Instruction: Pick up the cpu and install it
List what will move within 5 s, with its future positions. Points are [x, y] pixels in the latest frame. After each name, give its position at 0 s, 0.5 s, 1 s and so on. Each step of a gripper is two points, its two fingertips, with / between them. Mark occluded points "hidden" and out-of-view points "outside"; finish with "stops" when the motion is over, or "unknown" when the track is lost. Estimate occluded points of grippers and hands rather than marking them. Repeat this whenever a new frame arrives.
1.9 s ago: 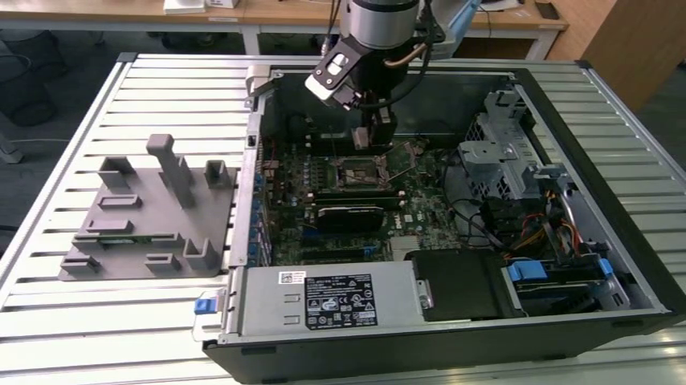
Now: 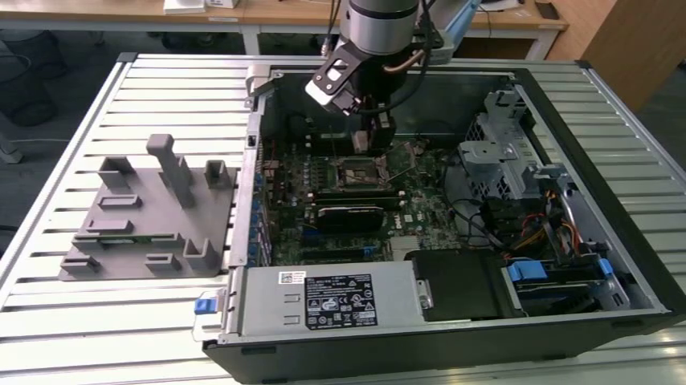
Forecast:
square silver CPU: [369, 140] [369, 142] [368, 144] [367, 147] [365, 149] [363, 152] [362, 155] [361, 158] [361, 161] stops
gripper: [372, 158]/[367, 137] [372, 159]/[366, 139] [371, 161]/[366, 141] [370, 165]/[365, 144] [367, 167]/[362, 147] [366, 171]/[362, 150] [365, 173]/[361, 153] [364, 176]/[361, 156] [363, 179]/[360, 159] stops

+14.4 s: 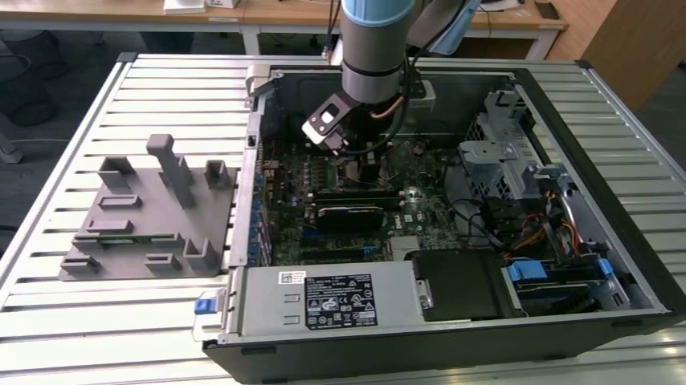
gripper: [362, 187]/[359, 165] [362, 186]/[359, 166] [363, 186]/[359, 167] [363, 186]/[359, 167] [363, 186]/[359, 167] [363, 188]/[359, 165] [363, 187]/[359, 164] [363, 184]/[359, 162] [363, 179]/[360, 165] [362, 173]/[361, 169] [362, 170]/[362, 170]

